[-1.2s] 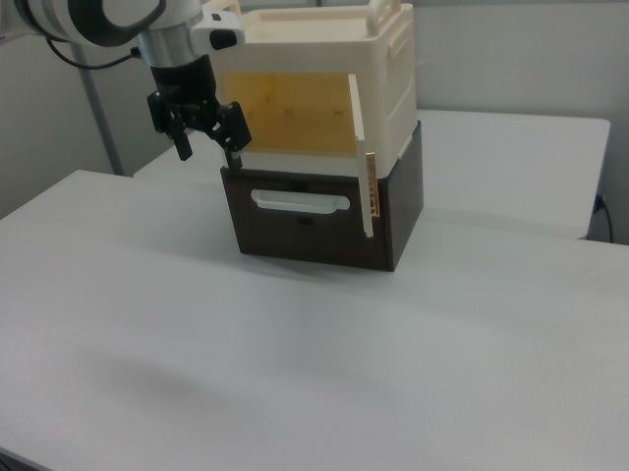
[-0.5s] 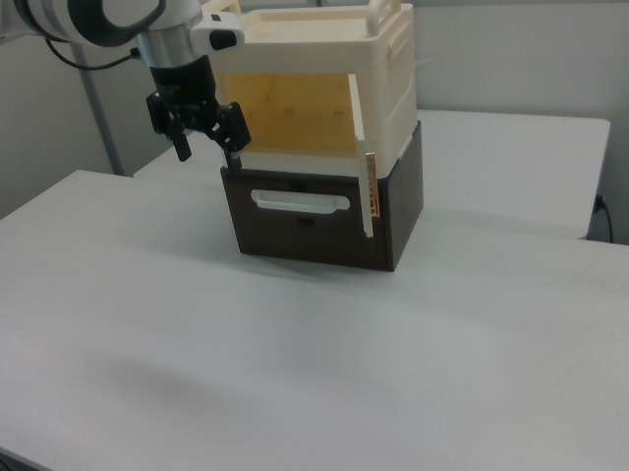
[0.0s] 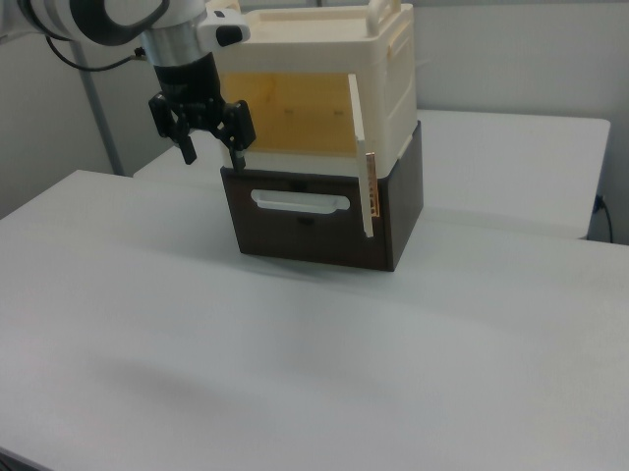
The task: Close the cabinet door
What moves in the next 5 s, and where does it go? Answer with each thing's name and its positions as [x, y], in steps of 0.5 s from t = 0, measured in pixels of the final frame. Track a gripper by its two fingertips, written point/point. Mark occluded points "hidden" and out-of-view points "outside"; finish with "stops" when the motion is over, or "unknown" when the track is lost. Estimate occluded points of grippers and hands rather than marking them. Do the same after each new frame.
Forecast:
cream cabinet door with orange handle: [362, 149] [362, 149] [362, 149] [356, 150] [342, 150] [328, 150] [314, 137] [300, 123] [293, 116] stops
gripper: [240, 169]/[194, 162] [258, 158]/[252, 156] [350, 101]/[350, 101] [397, 131]/[396, 131] [398, 170]/[397, 170] [355, 167]/[355, 167] [314, 148]/[313, 147] [324, 113]/[324, 112] [314, 100]/[313, 100] [294, 133]/[287, 125] [244, 158]/[208, 136]

